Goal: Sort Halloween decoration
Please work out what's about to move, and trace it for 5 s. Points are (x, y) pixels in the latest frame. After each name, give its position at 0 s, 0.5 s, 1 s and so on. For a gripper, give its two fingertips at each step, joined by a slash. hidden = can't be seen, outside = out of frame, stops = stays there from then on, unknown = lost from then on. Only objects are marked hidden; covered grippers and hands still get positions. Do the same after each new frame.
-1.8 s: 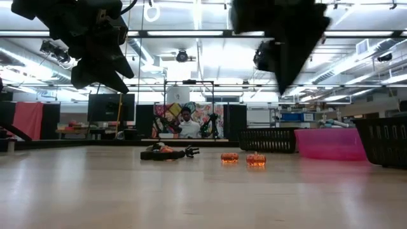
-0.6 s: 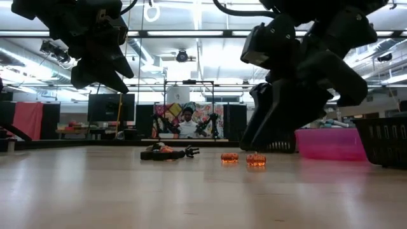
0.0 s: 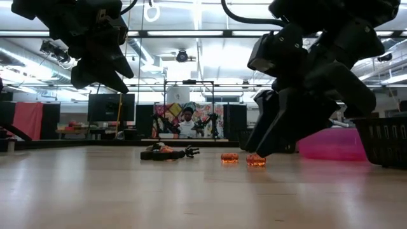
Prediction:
robot's right gripper: (258, 153)/(248, 149) (260, 153)/(248, 149) (259, 177)/(250, 171) (261, 178)/(256, 175) (260, 149)/(254, 148) (274, 117)/(268, 116) (316, 111)/(312, 110) (324, 148)/(322, 147) (305, 120)/(302, 122) (257, 103)/(254, 108) (225, 142)/(223, 142)

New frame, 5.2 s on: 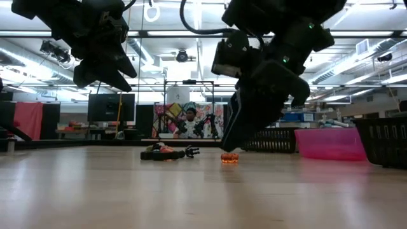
robot's left gripper: (130, 88)/(135, 77) (130, 88)/(134, 77) (129, 88)/(134, 77) (130, 88)/(134, 77) (130, 88)/(134, 77) (129, 88)/(134, 77) (130, 88)/(134, 77) (130, 88)/(134, 77) (129, 88)/(134, 78) (121, 90)/(126, 80) (120, 91)/(125, 80)
robot's right gripper: (226, 150)/(223, 148) (228, 159)/(225, 156) (227, 170)/(226, 169) (223, 149)/(220, 148) (240, 142)/(235, 141) (288, 116)/(279, 117) (318, 115)/(310, 115) (328, 142)/(318, 140) (267, 96)/(261, 101) (191, 111)/(191, 112) (188, 156)/(188, 153)

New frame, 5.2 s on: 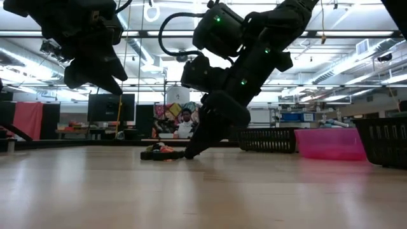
black skeleton hand: (191, 151) (206, 138) (221, 125) (272, 84) (362, 78) (387, 84) hidden hidden hidden hidden hidden
robot's left gripper: (120, 91)/(125, 80) (120, 91)/(125, 80) (122, 90)/(127, 80) (123, 90)/(128, 80) (123, 90)/(128, 80) (123, 89)/(128, 80) (124, 89)/(128, 80) (125, 89)/(130, 80) (124, 87)/(129, 76) (121, 81)/(124, 69) (118, 83)/(122, 72)
robot's right gripper: (187, 157)/(188, 154) (190, 158)/(190, 158) (223, 127)/(222, 128) (269, 81)/(267, 84) (382, 70)/(378, 75) outside/(401, 95) outside (263, 67)/(259, 78) (181, 86)/(182, 92) (175, 112)/(178, 115) (158, 123)/(165, 126)

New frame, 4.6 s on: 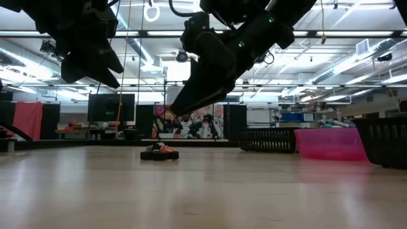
flat black decoration: (166, 156) (166, 156) (166, 156) (169, 156) (209, 128) (308, 69) (384, 72) hidden hidden hidden hidden
orange translucent pumpkin: (166, 150) (166, 150) hidden hidden (184, 148) stops
robot's right gripper: (173, 111)/(177, 114) (156, 131)/(163, 134) (161, 159)/(164, 155) (165, 158)/(165, 157) (189, 130)/(188, 130) (303, 70)/(299, 73) outside outside (289, 73)/(279, 83) (197, 100)/(200, 103) (180, 137)/(189, 136)

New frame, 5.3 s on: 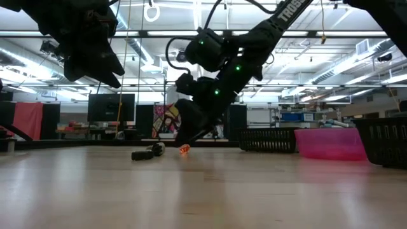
orange translucent pumpkin: (184, 148) (179, 149) (216, 133) (252, 117) (288, 102) hidden hidden hidden hidden hidden hidden
small off-white skull: (151, 149) (151, 149) (151, 149) (151, 149) (151, 149) (151, 149) (151, 149) (151, 149) (151, 149) (151, 149) (128, 149)
robot's left gripper: (119, 84)/(123, 74) (117, 85)/(121, 76) (114, 87)/(117, 78) (114, 87)/(117, 79) (114, 87)/(117, 78) (115, 87)/(118, 78) (117, 86)/(120, 78) (117, 86)/(121, 78) (117, 86)/(121, 78) (92, 102)/(95, 95) (90, 103)/(92, 96)
robot's right gripper: (175, 145)/(185, 143) (172, 154)/(178, 154) (177, 154)/(180, 154) (193, 127)/(194, 129) (286, 101)/(284, 106) (329, 132)/(326, 135) (328, 122)/(324, 128) (215, 91)/(218, 98) (155, 115)/(161, 117) (147, 136)/(159, 137) (147, 150)/(158, 148)

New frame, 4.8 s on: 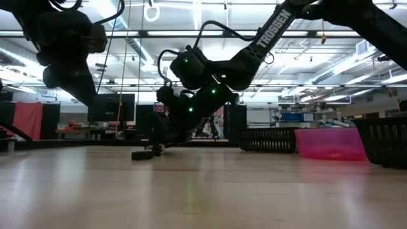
small off-white skull: (151, 149) (94, 148) (55, 148) (51, 148) (52, 148) (52, 148) (50, 148) (49, 148) (70, 142) (119, 127) (188, 115)
robot's left gripper: (91, 102)/(93, 96) (91, 102)/(93, 95) (91, 100)/(94, 91) (45, 115)/(44, 115) (48, 133)/(41, 136) (59, 143)/(43, 151) (51, 152)/(37, 158) (44, 155)/(38, 157) (64, 147)/(60, 148) (117, 132)/(117, 132) (190, 123)/(191, 123)
robot's right gripper: (146, 149)/(159, 148) (148, 150)/(155, 149) (150, 143)/(156, 144) (148, 90)/(153, 94) (139, 79)/(145, 85) (131, 67)/(137, 75) (126, 60)/(133, 69) (146, 70)/(152, 78) (181, 66)/(185, 73) (230, 57)/(230, 64) (315, 74)/(314, 77)

